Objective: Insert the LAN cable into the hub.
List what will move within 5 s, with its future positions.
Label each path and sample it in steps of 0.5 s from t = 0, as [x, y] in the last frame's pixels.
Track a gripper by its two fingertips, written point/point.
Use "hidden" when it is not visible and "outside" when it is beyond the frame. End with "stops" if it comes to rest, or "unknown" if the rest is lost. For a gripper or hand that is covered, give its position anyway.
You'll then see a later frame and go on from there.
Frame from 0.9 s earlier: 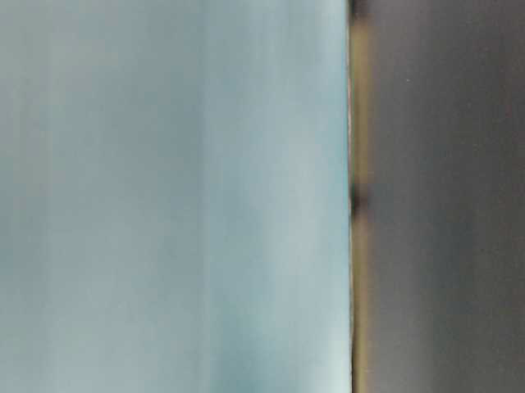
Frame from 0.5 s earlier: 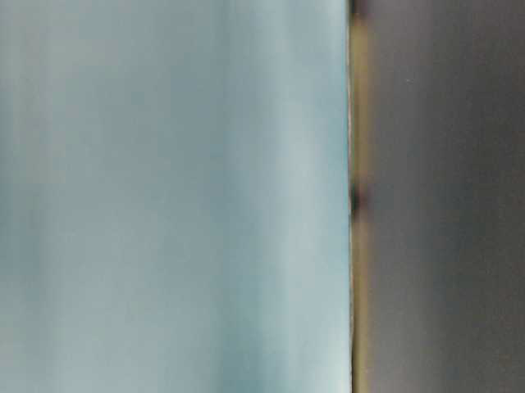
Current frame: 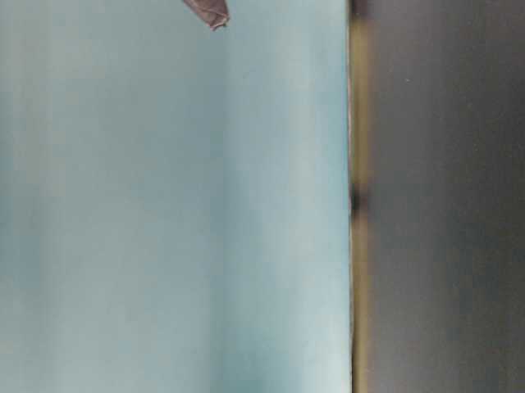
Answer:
blue LAN cable: hidden hidden hidden hidden hidden hidden hidden hidden hidden [507, 92] [490, 102]
grey USB hub: hidden hidden hidden hidden hidden hidden hidden [519, 311] [519, 311] [494, 316] [473, 313]
left gripper: outside outside outside outside outside outside outside [523, 352]/[518, 341] [523, 352]/[517, 340] [510, 352]/[487, 338] [494, 342]/[462, 329]
right gripper: [214, 29]/[226, 23] [228, 19]/[240, 13] [215, 5]/[227, 0] outside outside outside outside [523, 146]/[523, 127] [523, 157]/[523, 147] [523, 136]/[516, 128] [502, 144]/[489, 139]

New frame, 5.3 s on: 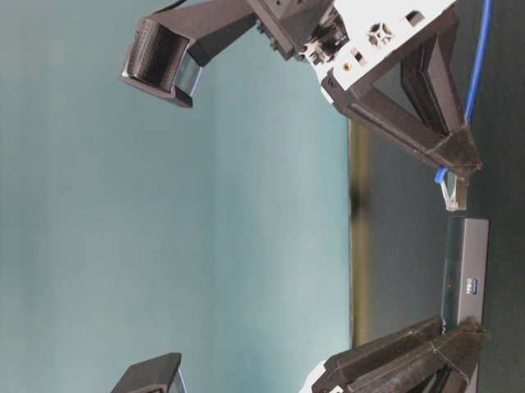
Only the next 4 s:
blue LAN cable: [468, 115] [483, 132] [498, 149] [503, 171] [509, 180] [514, 179] [515, 184] [515, 199] [514, 205]
grey USB hub: [463, 305] [468, 304] [473, 303] [485, 298] [491, 288] [494, 278] [500, 280] [508, 293] [511, 297]
left gripper: [486, 330]/[454, 319] [491, 329]/[459, 316] [496, 327]/[463, 314] [506, 318]/[474, 306] [511, 307]/[480, 294] [514, 298]/[482, 285] [519, 301]/[488, 288] [523, 316]/[500, 302] [523, 320]/[505, 307]
right gripper: [476, 173]/[463, 169] [492, 176]/[478, 172] [508, 180]/[494, 176] [519, 177]/[509, 173] [523, 176]/[521, 172] [523, 179]/[523, 176] [523, 186]/[523, 182] [523, 200]/[523, 196] [523, 209]/[523, 205]

